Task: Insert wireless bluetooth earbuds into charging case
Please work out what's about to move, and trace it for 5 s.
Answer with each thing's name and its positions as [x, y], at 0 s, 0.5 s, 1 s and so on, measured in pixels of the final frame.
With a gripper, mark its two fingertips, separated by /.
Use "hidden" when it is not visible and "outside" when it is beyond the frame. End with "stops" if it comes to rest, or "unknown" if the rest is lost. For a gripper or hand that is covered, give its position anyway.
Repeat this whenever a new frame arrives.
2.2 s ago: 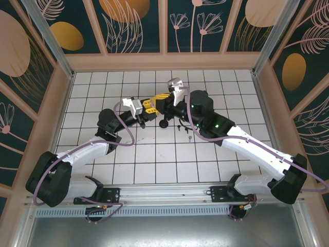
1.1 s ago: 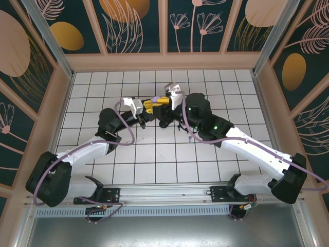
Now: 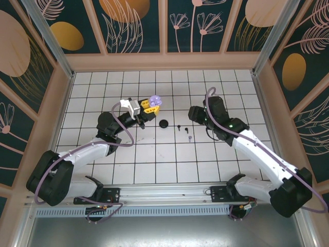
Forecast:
robot's right gripper: [192, 110]/[203, 112] [194, 127]/[203, 129] [189, 134]/[197, 135] [187, 135]/[194, 135] [187, 136]/[193, 136] [187, 136]/[192, 137] [187, 136]/[192, 136] [188, 136]/[191, 136] [186, 119]/[188, 119] [179, 88]/[181, 88] [164, 89]/[167, 89]

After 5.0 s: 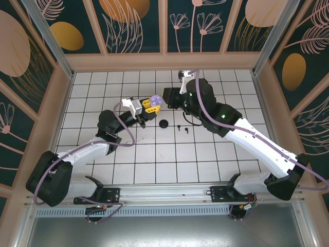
robot's left gripper: [158, 102]/[160, 106] [158, 102]/[160, 105] [158, 102]/[160, 105] [158, 102]/[160, 105] [159, 102]/[160, 105] [159, 102]/[161, 105] [159, 101]/[160, 105] [158, 100]/[160, 103] [157, 99]/[159, 102] [160, 104]/[162, 107] [163, 108]/[165, 111]
robot's right gripper: [164, 89]/[167, 89] [159, 90]/[161, 90] [157, 94]/[160, 93] [157, 93]/[160, 93] [157, 95]/[160, 95] [158, 96]/[160, 95] [156, 98]/[159, 97] [155, 98]/[167, 96] [165, 87]/[175, 86] [157, 85]/[160, 84] [161, 101]/[161, 101]

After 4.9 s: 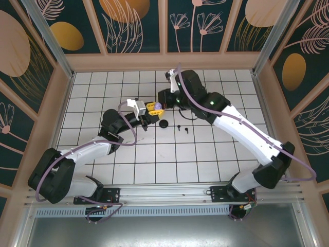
purple charging case: [158, 106] [159, 106] [155, 115] [151, 124] stops
robot's left gripper: [162, 106]/[163, 110] [160, 105]/[162, 108] [156, 117]/[158, 118] [152, 127]/[154, 126] [149, 125]/[152, 124] [145, 122]/[150, 120] [128, 104]/[138, 103] [111, 88]/[129, 86] [105, 87]/[123, 81] [104, 89]/[122, 83] [106, 91]/[122, 84]
robot's right gripper: [158, 95]/[158, 95] [188, 106]/[188, 106] [185, 124]/[193, 125] [184, 123]/[194, 124] [184, 123]/[194, 123] [185, 122]/[194, 123] [186, 122]/[196, 122] [183, 113]/[201, 114] [173, 113]/[190, 114] [159, 119]/[174, 119] [158, 120]/[170, 120]

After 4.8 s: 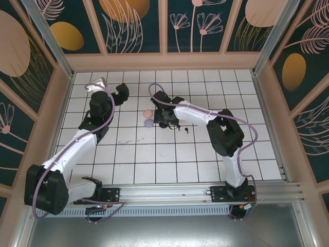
black charging case: [163, 123] [163, 123] [164, 123] [164, 123] [164, 116] [165, 105] [163, 99] [161, 100] [160, 100] stops
robot's left gripper: [105, 91]/[122, 84] [107, 92]/[123, 85] [107, 92]/[123, 85] [108, 93]/[124, 85] [121, 94]/[135, 90] [135, 100]/[144, 100] [142, 107]/[151, 107] [149, 105]/[156, 104] [153, 103]/[159, 102] [156, 100]/[161, 100] [157, 99]/[160, 99]
robot's right gripper: [159, 120]/[172, 120] [158, 121]/[169, 121] [159, 123]/[169, 123] [161, 122]/[168, 123] [161, 114]/[168, 115] [164, 99]/[171, 102] [160, 96]/[166, 100] [159, 95]/[165, 100] [157, 95]/[162, 100] stops

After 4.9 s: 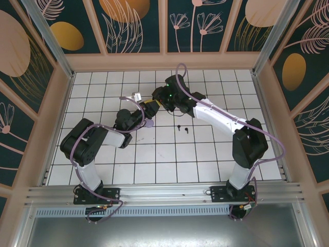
black charging case: [158, 99] [157, 99] [157, 98] [163, 102] [171, 106] [173, 109] stops
robot's left gripper: [157, 99]/[160, 100] [158, 99]/[159, 99] [158, 99]/[159, 99] [164, 103]/[165, 103] [172, 109]/[172, 110] stops
robot's right gripper: [154, 95]/[160, 100] [155, 94]/[160, 99] [156, 87]/[165, 96] [182, 93]/[191, 101] [185, 107]/[196, 107] [177, 111]/[186, 109] [175, 108]/[182, 106] [182, 108]/[189, 107] [175, 105]/[181, 103] [176, 108]/[181, 106] [177, 109]/[182, 107]

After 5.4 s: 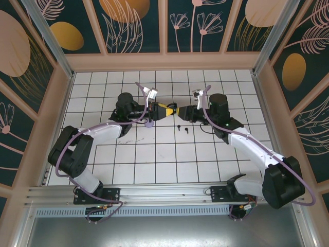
robot's left gripper: [172, 110]/[173, 111] [172, 109]/[173, 110] [172, 106]/[173, 109] [169, 101]/[173, 107] [170, 102]/[174, 109] [170, 110]/[172, 116] [171, 112]/[172, 116] [171, 113]/[172, 116] [171, 114]/[172, 117] [171, 116]/[172, 118] [171, 113]/[172, 115]
robot's right gripper: [177, 110]/[181, 108] [175, 108]/[177, 108] [176, 106]/[176, 106] [182, 104]/[182, 104] [185, 105]/[185, 105] [177, 108]/[177, 108] [176, 110]/[176, 110] [175, 110]/[176, 110] [175, 109]/[175, 109] [176, 110]/[176, 110] [177, 107]/[183, 102]

